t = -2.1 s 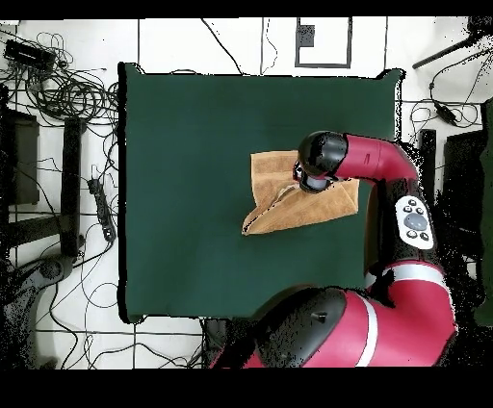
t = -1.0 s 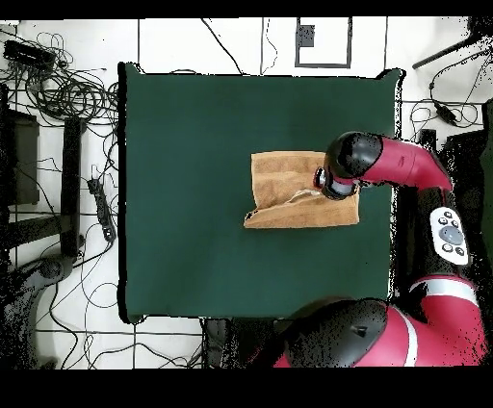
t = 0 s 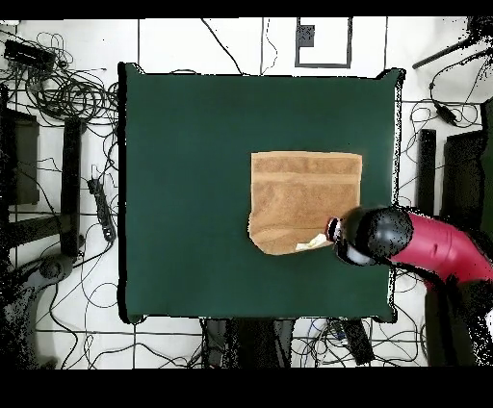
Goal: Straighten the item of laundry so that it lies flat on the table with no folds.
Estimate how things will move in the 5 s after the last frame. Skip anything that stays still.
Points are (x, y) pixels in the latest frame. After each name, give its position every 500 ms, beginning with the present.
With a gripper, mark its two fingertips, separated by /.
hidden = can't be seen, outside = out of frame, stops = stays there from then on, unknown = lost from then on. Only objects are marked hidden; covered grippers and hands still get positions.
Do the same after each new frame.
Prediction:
tan towel: (304, 202) (307, 210) (308, 214) (307, 215) (306, 216) (306, 216) (305, 217) (304, 218) stops
gripper: (343, 237)/(343, 237) (342, 261)/(342, 261) (336, 268)/(336, 268) (336, 268)/(336, 268) (335, 264)/(335, 264) (328, 265)/(328, 265) (324, 269)/(324, 269) (323, 270)/(323, 270) (323, 271)/(323, 271) (316, 274)/(316, 274) (312, 275)/(312, 275)

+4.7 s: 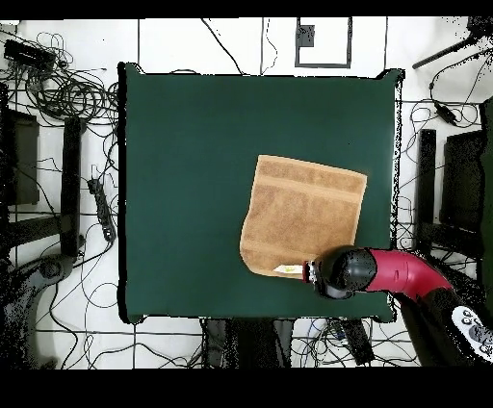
gripper: (314, 275)/(314, 275) (311, 274)/(311, 274) (303, 273)/(317, 274) (303, 273)/(317, 275) (301, 291)/(316, 291) (309, 302)/(325, 302) (311, 265)/(326, 265) (302, 224)/(316, 225) (299, 215)/(313, 216) stops

